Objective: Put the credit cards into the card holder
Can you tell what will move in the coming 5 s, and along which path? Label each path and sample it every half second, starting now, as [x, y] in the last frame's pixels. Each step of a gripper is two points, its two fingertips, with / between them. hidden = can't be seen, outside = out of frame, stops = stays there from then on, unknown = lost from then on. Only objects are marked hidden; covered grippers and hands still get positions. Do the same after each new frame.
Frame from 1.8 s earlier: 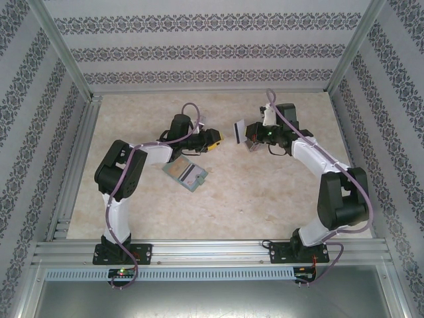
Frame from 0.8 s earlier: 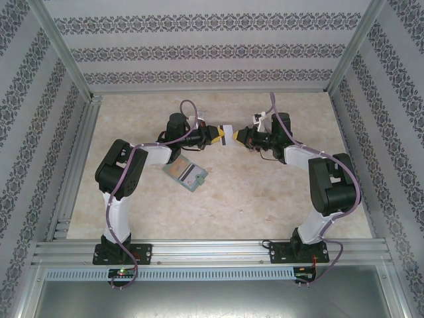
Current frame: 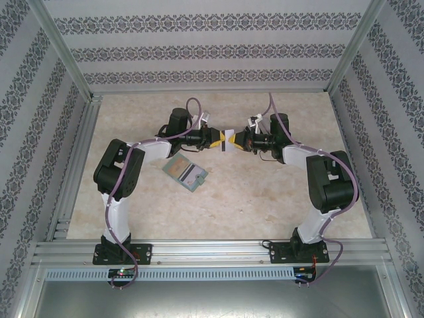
teal card holder: [185, 172] [185, 172] [185, 172] [190, 166] [192, 165] [192, 165] [192, 164] [194, 164] [196, 164] stops
white card with black stripe: [227, 140] [201, 171] [193, 189] [199, 183] [201, 176] [201, 170] [201, 166] stops
robot's left gripper: [223, 140]/[224, 138] [177, 150]/[181, 147] [166, 163]/[171, 159] [170, 169]/[175, 166] [170, 168]/[175, 164] [168, 165]/[173, 161] [170, 165]/[175, 162] [174, 164]/[178, 161] [176, 163]/[180, 161] [179, 166]/[182, 163] [179, 166]/[183, 164]
robot's right gripper: [230, 140]/[230, 141] [206, 170]/[206, 170] [190, 191]/[190, 191] [201, 180]/[202, 180] [205, 166]/[205, 166] [204, 165]/[204, 165] [202, 165]/[203, 165] [202, 165]/[202, 166] [203, 168]/[203, 168] [203, 165]/[203, 165] [204, 165]/[205, 165]

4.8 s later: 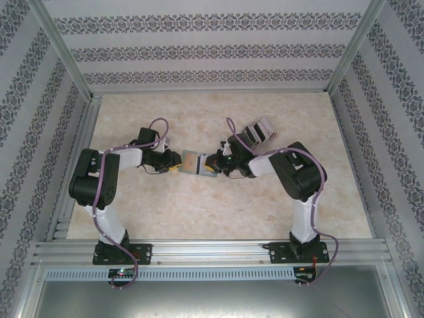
white card with black stripe: [203, 166] [203, 164] [203, 160] [201, 160] [199, 160] [198, 160] [197, 160] [195, 162] [194, 164] stops
robot's right gripper: [204, 165]/[205, 165] [204, 163]/[204, 163] [204, 159]/[204, 159] [203, 159]/[203, 159] [199, 160]/[199, 160] [200, 161]/[200, 161] [197, 160]/[197, 160] [196, 162]/[197, 162] [192, 164]/[196, 165] [199, 160]/[206, 160] [203, 161]/[205, 161]

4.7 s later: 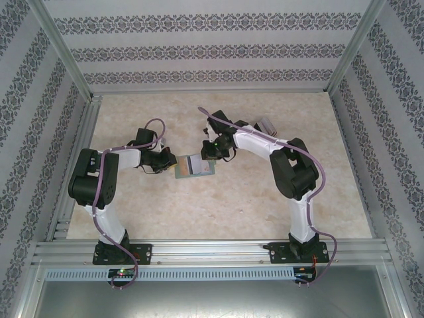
robot's left gripper: [177, 164]/[177, 163] [177, 164]/[177, 164] [177, 164]/[177, 163] [176, 164]/[180, 161] [176, 165]/[179, 163] [176, 165]/[179, 163] [176, 159]/[180, 156] [191, 159]/[192, 158] [194, 165]/[195, 165] stops
robot's right gripper: [204, 159]/[206, 159] [202, 165]/[204, 165] [194, 166]/[196, 166] [191, 167]/[194, 167] [197, 166]/[201, 166] [200, 164]/[204, 164] [208, 166]/[212, 166] stops

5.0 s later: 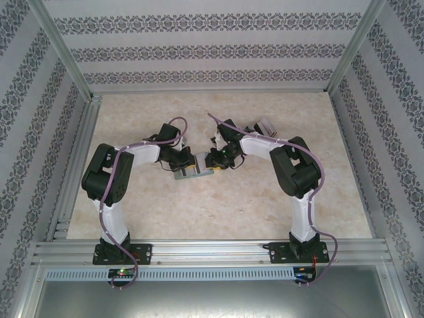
robot's left gripper: [195, 165]/[195, 165] [195, 165]/[195, 165] [195, 165]/[195, 165] [195, 165]/[195, 165] [195, 165]/[195, 165] [195, 165]/[196, 164] [193, 165]/[195, 164] [179, 163]/[183, 161] [171, 160]/[174, 157] [182, 152]/[186, 149] [220, 136]/[225, 134]
robot's right gripper: [207, 167]/[212, 168] [207, 166]/[212, 167] [205, 166]/[210, 167] [206, 166]/[211, 167] [205, 168]/[210, 169] [202, 166]/[206, 167] [195, 165]/[199, 166] [185, 163]/[189, 164] [191, 164]/[195, 165] [228, 138]/[234, 140] [267, 133]/[276, 135]

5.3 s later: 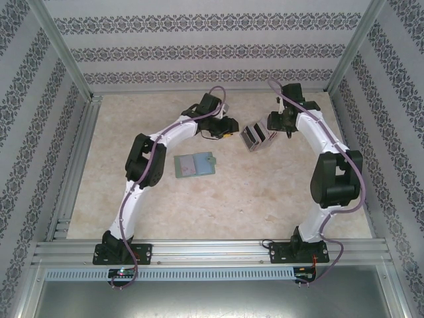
white card with black stripe: [265, 129] [265, 129] [266, 129] [267, 129] [268, 129] [268, 129] [269, 129] [271, 128] [273, 127] [260, 127] [248, 127]
robot's left gripper: [232, 134]/[238, 131] [245, 140]/[251, 137] [245, 141]/[251, 138] [245, 141]/[251, 138] [245, 141]/[251, 138] [245, 141]/[252, 138] [245, 141]/[252, 138] [246, 142]/[252, 139] [246, 142]/[252, 139] [247, 142]/[253, 139] [237, 141]/[243, 138]
robot's right gripper: [272, 126]/[283, 127] [267, 126]/[278, 126] [265, 128]/[275, 128] [270, 127]/[280, 127] [270, 124]/[280, 125] [269, 128]/[279, 129] [271, 128]/[281, 129] [275, 126]/[281, 126] [277, 125]/[279, 125] [275, 116]/[277, 117] [263, 121]/[264, 122]

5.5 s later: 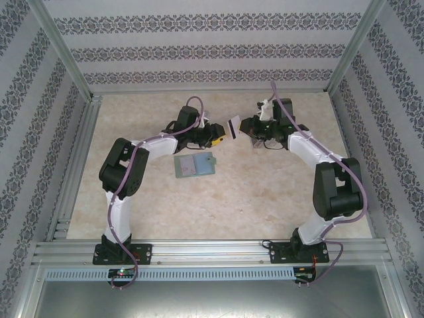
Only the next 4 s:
white card with black stripe: [235, 127] [229, 123] [229, 127] [223, 126] [222, 126] [221, 126] [221, 127] [218, 129] [209, 140]
robot's left gripper: [222, 138]/[226, 134] [220, 135]/[224, 130] [219, 129]/[222, 124] [220, 125]/[220, 125] [220, 126]/[220, 125] [220, 124]/[220, 124] [218, 125]/[218, 125] [217, 127]/[218, 125] [190, 148]/[194, 144]
robot's right gripper: [239, 127]/[240, 128] [231, 122]/[232, 123] [229, 128]/[230, 129] [226, 128]/[228, 130] [236, 124]/[238, 128] [228, 128]/[230, 132] [226, 127]/[228, 131] [223, 128]/[223, 128] [209, 145]/[209, 146]

